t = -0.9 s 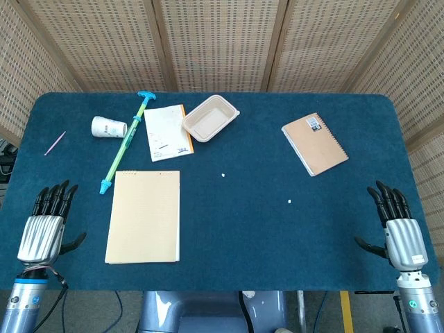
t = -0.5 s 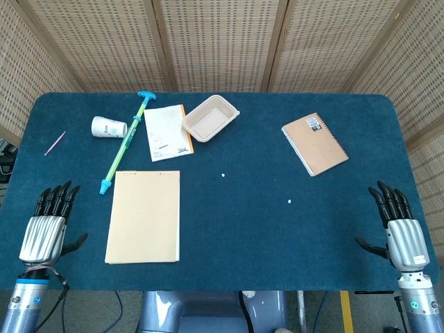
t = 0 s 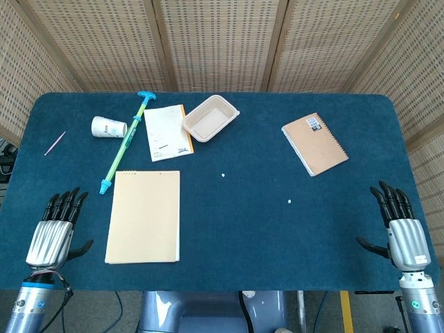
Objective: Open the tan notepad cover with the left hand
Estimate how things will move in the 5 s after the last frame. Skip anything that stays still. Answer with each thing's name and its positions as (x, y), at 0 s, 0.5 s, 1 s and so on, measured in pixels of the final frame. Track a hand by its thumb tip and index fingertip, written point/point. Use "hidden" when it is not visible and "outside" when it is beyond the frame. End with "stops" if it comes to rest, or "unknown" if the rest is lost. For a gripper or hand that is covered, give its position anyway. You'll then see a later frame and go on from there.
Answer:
large tan notepad: (144, 217) (144, 217) (144, 217) (144, 217) (144, 217) (144, 217) (145, 214) (148, 210) (150, 207) (150, 202) (146, 205)
left robot hand: (92, 241)/(87, 192) (105, 257)/(109, 210) (113, 266)/(123, 221) (116, 265)/(126, 221) (120, 264)/(131, 222) (122, 263)/(132, 222) (121, 261)/(133, 221) (121, 253)/(133, 219) (124, 244)/(138, 205) (124, 223)/(132, 205) (119, 218)/(126, 206)

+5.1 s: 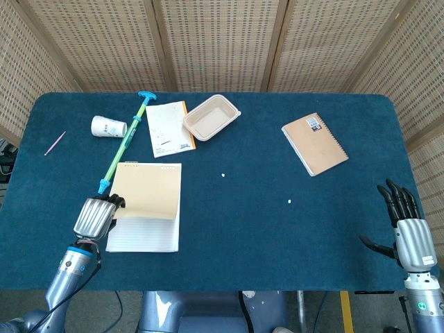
large tan notepad: (145, 207) (144, 224) (145, 243) (146, 251) (148, 254) (149, 253) (148, 246) (146, 231) (144, 216) (144, 210) (144, 212)
left robot hand: (117, 218)/(124, 206) (103, 239)/(112, 225) (95, 265)/(106, 250) (94, 275)/(108, 259) (106, 277)/(121, 263) (108, 258)/(116, 247) (113, 211)/(117, 197) (111, 176)/(113, 160) (106, 159)/(103, 132) (109, 162)/(104, 119) (96, 192)/(88, 143)

